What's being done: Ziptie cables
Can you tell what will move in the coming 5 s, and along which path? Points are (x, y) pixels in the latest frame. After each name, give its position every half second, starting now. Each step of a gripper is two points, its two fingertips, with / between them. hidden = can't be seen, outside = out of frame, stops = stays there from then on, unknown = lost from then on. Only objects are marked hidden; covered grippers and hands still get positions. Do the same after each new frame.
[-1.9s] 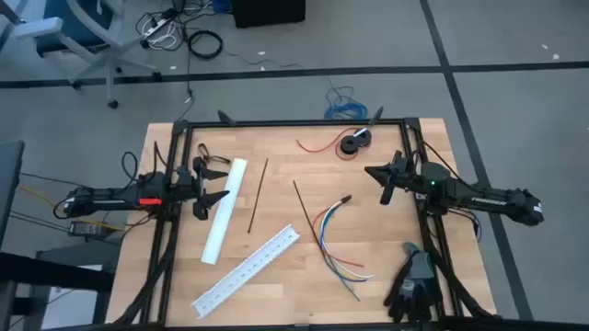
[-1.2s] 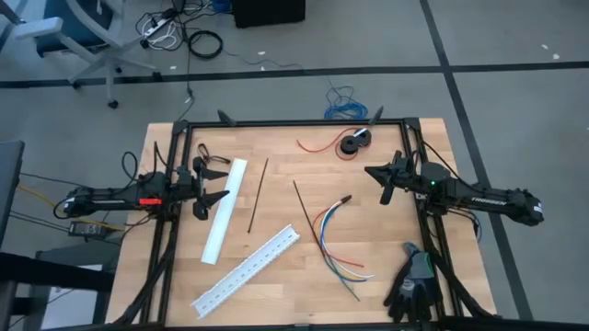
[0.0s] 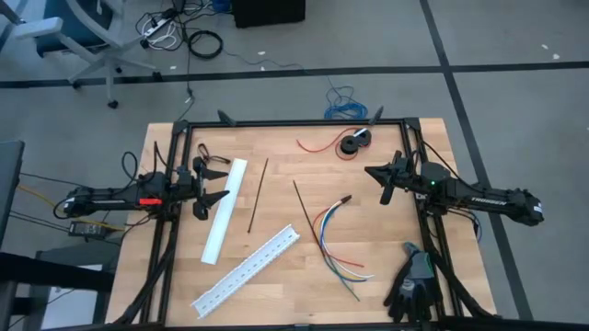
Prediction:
robot's right gripper: (365, 168)/(365, 168) (365, 168)/(365, 168) (365, 168)/(365, 168) (365, 168)/(365, 168) (365, 168)/(365, 168) (365, 167)/(365, 167) (362, 177)/(362, 177) (346, 179)/(346, 179) (321, 185)/(321, 185) (307, 201)/(308, 199) (307, 215)/(309, 211)

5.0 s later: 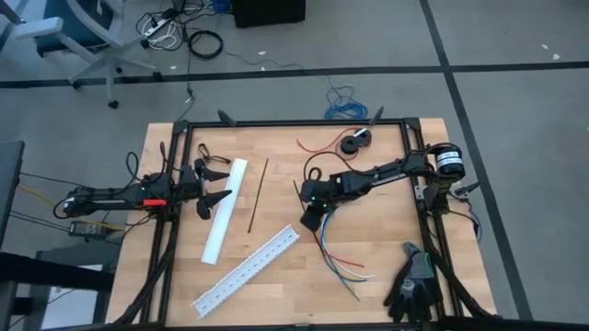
black zip tie: (309, 219) (308, 219) (304, 220) (308, 212) (308, 210) (306, 212) (304, 214) (303, 215) (302, 214) (300, 209) (298, 201)
robot's left gripper: (230, 176)/(232, 192) (230, 176)/(232, 192) (230, 175)/(232, 191) (239, 176)/(242, 191) (271, 186)/(272, 203) (294, 199)/(292, 216) (298, 204)/(296, 215) (297, 207)/(296, 214) (296, 211)/(296, 212) (293, 210)/(293, 210) (294, 201)/(294, 201)
robot's right gripper: (307, 215)/(309, 211) (305, 223)/(307, 220) (310, 220)/(310, 220) (310, 212)/(310, 212) (308, 208)/(308, 208) (306, 212)/(306, 212) (303, 213)/(303, 213) (302, 213)/(302, 213) (301, 214)/(301, 214) (300, 211)/(301, 208) (334, 194)/(337, 190)

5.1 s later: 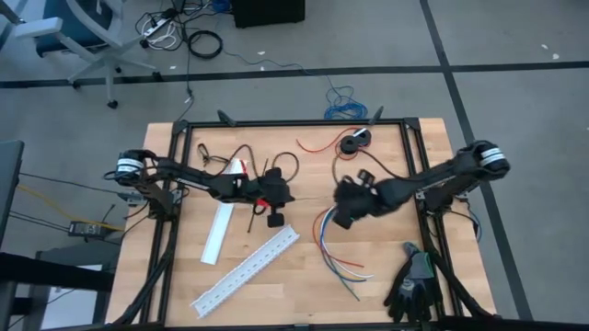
black zip tie: (297, 200) (299, 193) (301, 187) (300, 186) (298, 185) (297, 184) (297, 183) stops
robot's left gripper: (294, 199)/(294, 199) (297, 195)/(297, 195) (293, 193)/(293, 193) (292, 191)/(292, 191) (290, 189)/(290, 189) stops
robot's right gripper: (341, 197)/(343, 193) (334, 195)/(337, 192) (331, 187)/(334, 184) (326, 183)/(328, 179) (326, 182)/(328, 179) (326, 180)/(328, 177) (323, 178)/(325, 175) (322, 173)/(323, 170) (322, 166)/(324, 162) (321, 161)/(323, 157) (319, 159)/(319, 159)

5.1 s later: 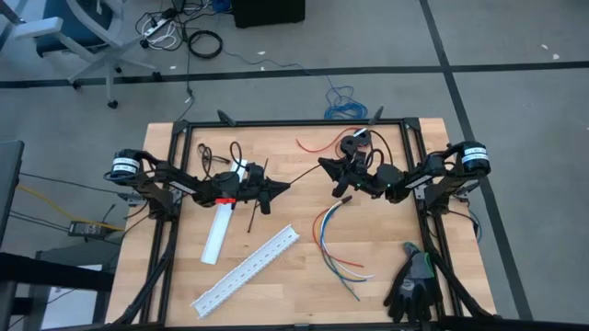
black zip tie: (295, 179) (294, 186) (292, 196) (295, 200) (299, 200) (299, 198) (300, 197) (301, 197) (302, 197) (303, 198) (302, 209)
robot's left gripper: (290, 185)/(290, 185) (290, 185)/(291, 188) (300, 189)/(300, 196) (308, 181)/(309, 189) (309, 181)/(309, 181) (309, 180)/(309, 180) (301, 173)/(301, 173) (300, 166)/(300, 167) (298, 164)/(300, 170) (312, 169)/(313, 175) (313, 168)/(314, 174)
robot's right gripper: (319, 159)/(319, 159) (316, 165)/(316, 165) (311, 172)/(311, 172) (301, 177)/(301, 177) (301, 177)/(301, 177) (302, 175)/(301, 172) (309, 162)/(309, 156) (310, 168)/(308, 161) stops

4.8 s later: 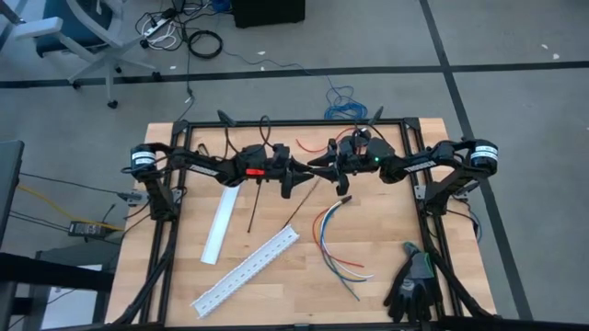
black zip tie: (302, 204) (302, 216) (302, 216) (302, 216) (302, 216) (302, 216) (302, 208) (301, 191) (298, 182) stops
robot's left gripper: (313, 169)/(314, 175) (312, 168)/(313, 175) (315, 173)/(317, 180) (329, 192)/(330, 199) (327, 195)/(329, 202) (330, 197)/(332, 205) (330, 196)/(331, 201) (330, 190)/(330, 190) (328, 170)/(328, 170) (317, 158)/(317, 158) (317, 158)/(317, 158)
robot's right gripper: (310, 169)/(309, 163) (313, 165)/(313, 160) (340, 159)/(342, 157) (348, 160)/(350, 158) (347, 163)/(349, 161) (347, 163)/(348, 161) (347, 163)/(348, 160) (347, 167)/(348, 165) (346, 177)/(347, 175) (344, 168)/(345, 166) (330, 163)/(332, 158)

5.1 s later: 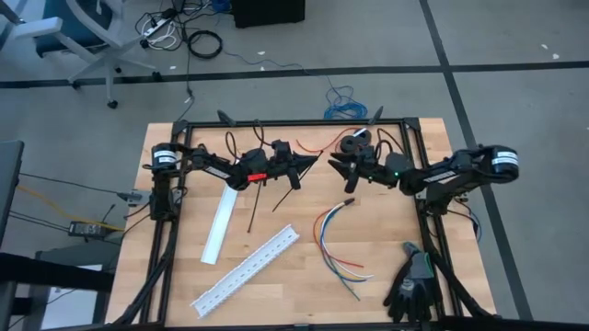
robot's left gripper: (317, 158)/(317, 158) (318, 160)/(318, 161) (318, 161)/(318, 161) (318, 163)/(319, 165) (324, 162)/(325, 165) (322, 160)/(323, 162) (322, 162)/(322, 162) (318, 160)/(318, 160) (312, 154)/(312, 154) (309, 154)/(309, 154) (291, 149)/(291, 149)
robot's right gripper: (328, 160)/(330, 154) (320, 158)/(321, 153) (320, 154)/(321, 154) (321, 156)/(321, 156) (320, 159)/(320, 159) (320, 160)/(320, 160) (320, 161)/(320, 160) (322, 159)/(322, 152) (323, 155)/(325, 150) (324, 165)/(324, 160) (320, 182)/(320, 178)

